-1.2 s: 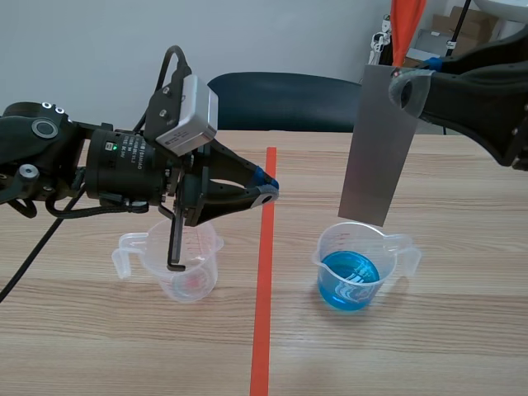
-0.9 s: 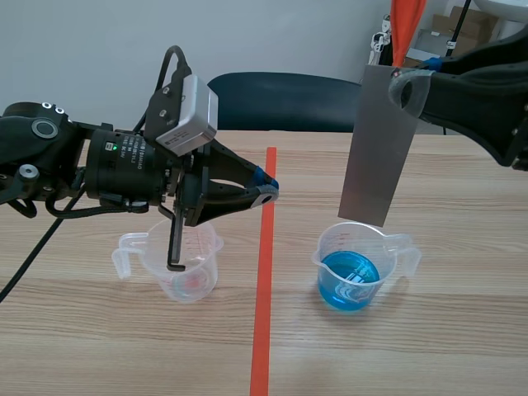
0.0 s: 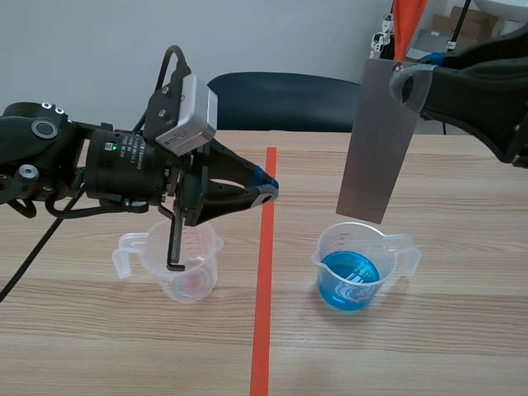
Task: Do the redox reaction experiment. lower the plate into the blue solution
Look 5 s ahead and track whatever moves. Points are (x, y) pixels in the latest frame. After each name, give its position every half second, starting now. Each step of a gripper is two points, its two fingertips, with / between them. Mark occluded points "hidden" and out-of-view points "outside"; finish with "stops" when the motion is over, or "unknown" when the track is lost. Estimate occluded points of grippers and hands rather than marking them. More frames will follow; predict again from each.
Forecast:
metal plate with red clip: (384, 114) (384, 114) (384, 116) (379, 140) (374, 163) (359, 192) (353, 208) (358, 215) (362, 220) (362, 225) (356, 231)
robot's left gripper: (272, 194)/(272, 194) (172, 187)/(172, 187) (40, 262)/(40, 262) (17, 375)/(17, 375) outside outside (77, 342)/outside (81, 344)/outside (83, 346)/outside stops
robot's right gripper: (408, 75)/(409, 74) (408, 75)/(408, 74) (408, 78)/(408, 77) (389, 107)/(389, 107) (387, 136)/(388, 135) (369, 168)/(370, 167) (357, 190)/(357, 190) (368, 190)/(369, 190) (370, 213)/(370, 212) (372, 210)/(372, 210) (362, 223)/(363, 223)

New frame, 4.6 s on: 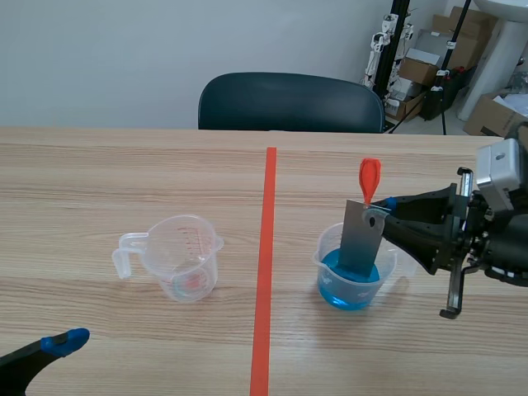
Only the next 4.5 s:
metal plate with red clip: (362, 226) (355, 233) (349, 238) stops
robot's right gripper: (375, 208)/(375, 208) (363, 222)/(363, 221) (361, 227)/(361, 226) stops

